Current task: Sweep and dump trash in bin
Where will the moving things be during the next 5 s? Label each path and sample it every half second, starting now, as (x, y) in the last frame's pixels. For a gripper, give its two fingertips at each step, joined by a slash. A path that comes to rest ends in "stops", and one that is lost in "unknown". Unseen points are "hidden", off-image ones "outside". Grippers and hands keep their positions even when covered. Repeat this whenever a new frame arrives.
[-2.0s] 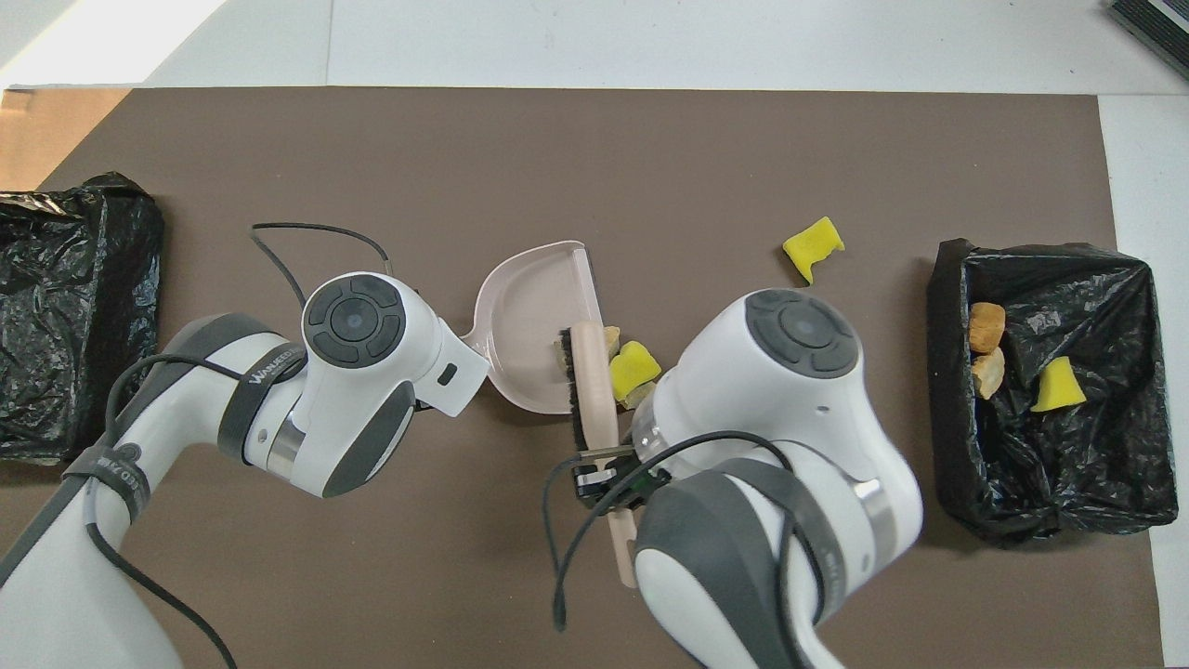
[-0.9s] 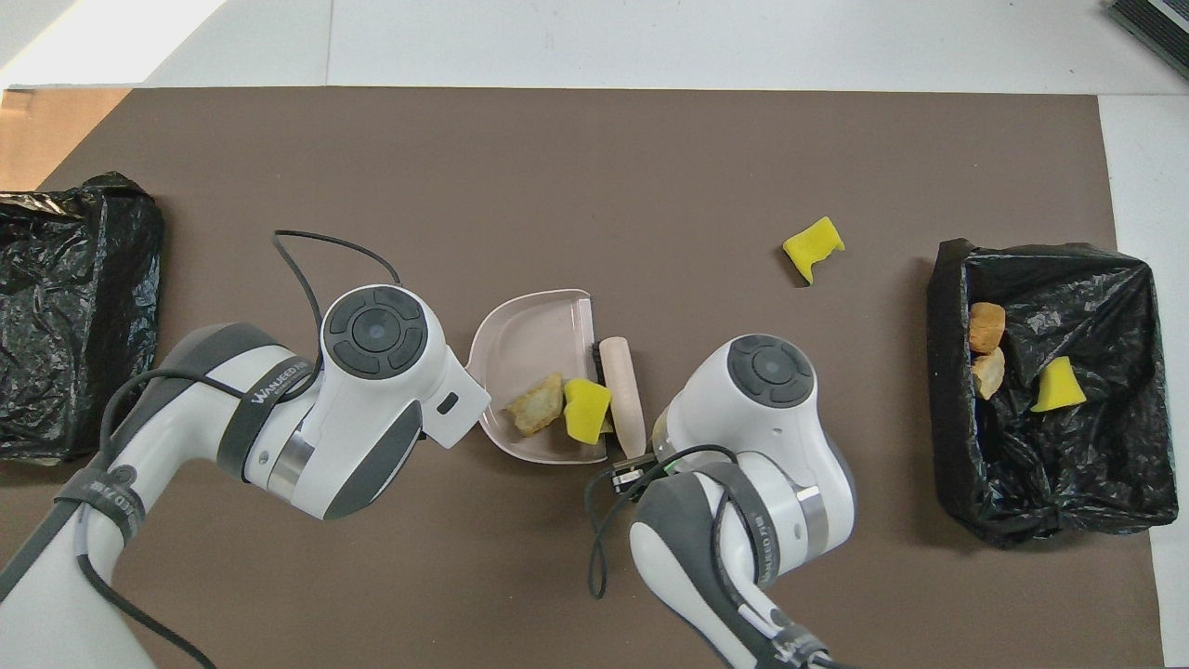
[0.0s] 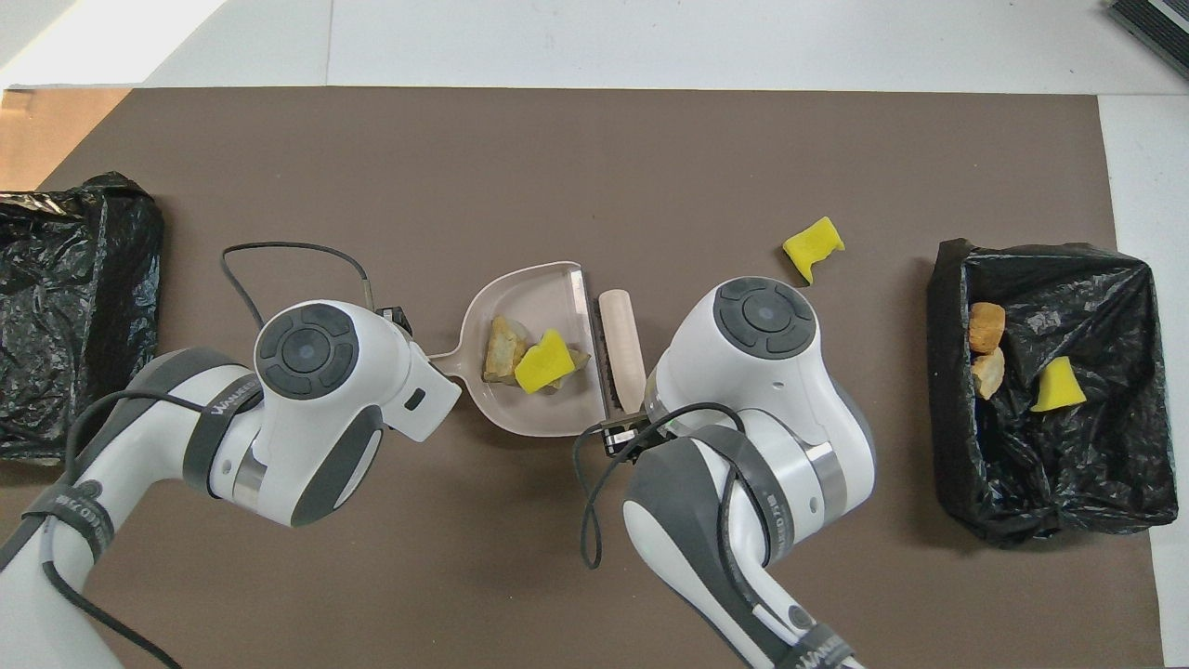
pale pink dustpan: (509, 351) (490, 324) (453, 298) (458, 307) (469, 317) (493, 327) (508, 332) (508, 331) (499, 329) (492, 324) (484, 312)
beige hand brush: (628, 394) (735, 353) (909, 292) (884, 290) (825, 302) (717, 341) (657, 374) (564, 433) (574, 416) (621, 420) (622, 508)
yellow sponge piece: (544, 362) (519, 330) (480, 306) (486, 314) (497, 324) (521, 332) (527, 341) (485, 357) (470, 355) (473, 350) (460, 340)
yellow sponge piece: (812, 247) (812, 247) (812, 247) (800, 251) (761, 263) (667, 289) (611, 313) (526, 360) (527, 357) (546, 366) (538, 344)
tan bread piece: (505, 349) (483, 324) (445, 302) (450, 311) (461, 321) (482, 333) (496, 334) (497, 319) (492, 314) (486, 313) (481, 305)
tan bread piece: (561, 364) (542, 339) (510, 315) (515, 322) (526, 332) (545, 342) (547, 354) (510, 386) (514, 380) (510, 369) (505, 358)
robot's left gripper: (412, 379)/(409, 355) (392, 359)/(388, 335) (342, 334)/(338, 309) (351, 341)/(347, 316) (357, 349)/(354, 324) (394, 371)/(388, 347) (409, 376)/(402, 352) (419, 370)/(413, 347) (405, 365)/(400, 341) (393, 361)/(388, 337) (388, 352)/(383, 329)
robot's right gripper: (661, 451)/(642, 455) (758, 403)/(739, 408) (947, 332)/(929, 340) (952, 296)/(935, 304) (850, 341)/(832, 344) (724, 384)/(706, 382) (670, 420)/(652, 419) (576, 498)/(556, 499) (592, 475)/(571, 475) (645, 469)/(623, 468) (644, 565)/(621, 567)

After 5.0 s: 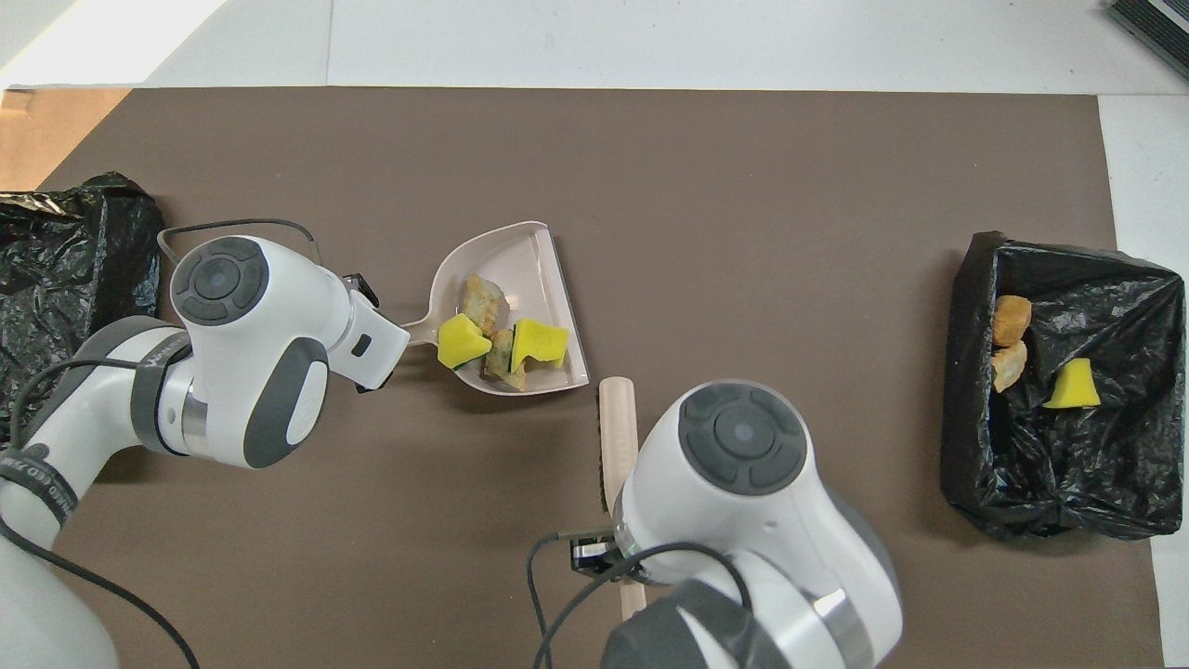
pale pink dustpan: (485, 312) (436, 281) (338, 236) (231, 219) (88, 242) (19, 283) (4, 297) hidden hidden (7, 275) (76, 256)
beige hand brush: (622, 507) (643, 570) (650, 590) stops
yellow sponge piece: (461, 340) (409, 310) (306, 267) (198, 251) (59, 277) hidden hidden hidden hidden hidden hidden
yellow sponge piece: (539, 344) (493, 314) (397, 268) (292, 252) (152, 280) (31, 324) (3, 334) (50, 359) stops
tan bread piece: (481, 305) (434, 275) (339, 232) (240, 214) (109, 233) hidden hidden (3, 271) (2, 266) hidden hidden
tan bread piece: (505, 359) (456, 332) (361, 292) (262, 278) (126, 311) hidden hidden (7, 357) stops
robot's left gripper: (388, 352)/(383, 329) (343, 325)/(338, 301) (234, 281)/(228, 255) (121, 263)/(117, 237) outside outside outside outside outside outside outside
robot's right gripper: (644, 564)/(621, 566) (670, 665)/(647, 666) (666, 667)/(646, 667) (663, 666)/(643, 667) (661, 661)/(633, 662) (693, 634)/(635, 629) (816, 574)/(727, 567) (939, 523)/(838, 509) (1007, 468)/(902, 455) (1078, 393)/(968, 385) (1090, 341)/(978, 341)

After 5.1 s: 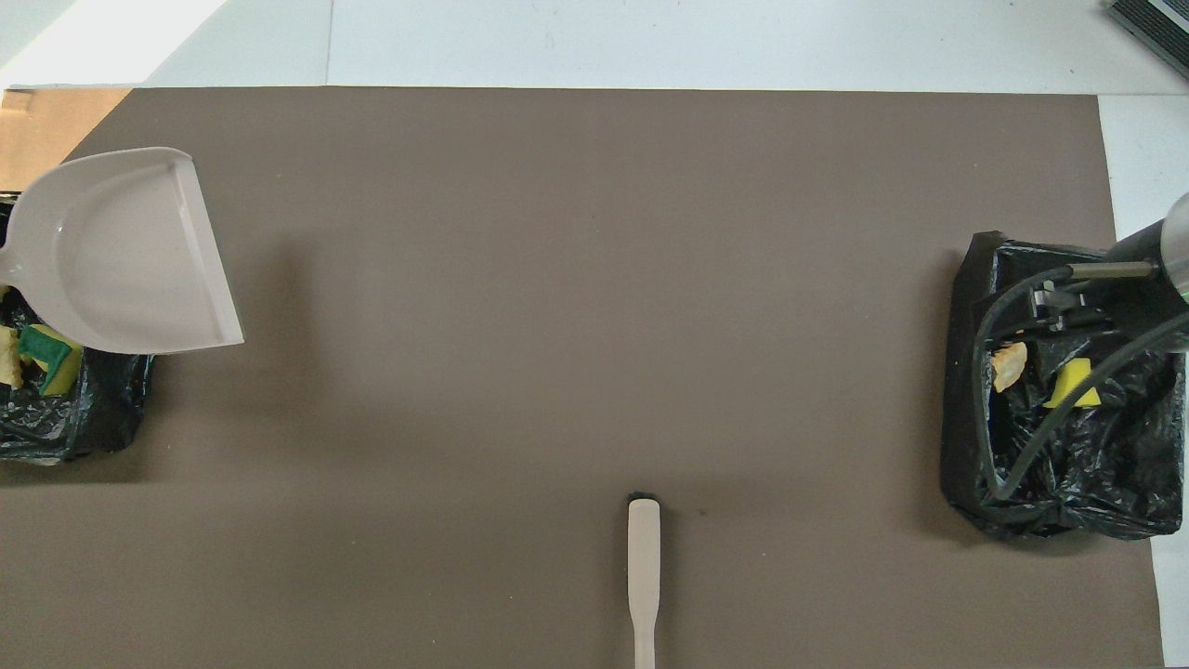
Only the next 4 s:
pale pink dustpan: (89, 253) (228, 241) (377, 250) (517, 272) (591, 297) (603, 301) stops
robot's left gripper: outside (122, 308)/(106, 282) (297, 329)/(277, 311) (475, 353)/(452, 342) (601, 375)/(576, 372) (614, 352)/(563, 355) (497, 272)/(420, 283) (297, 253)/(210, 254) (135, 327)/(32, 315)
robot's right gripper: (1093, 339)/(981, 338) (1103, 336)/(989, 334) (1104, 336)/(990, 334) (1124, 335)/(1010, 330) (1124, 335)/(1010, 330) (1136, 335)/(1022, 328) (1136, 335)/(1023, 328) (1137, 335)/(1023, 328) (1149, 336)/(1034, 326)

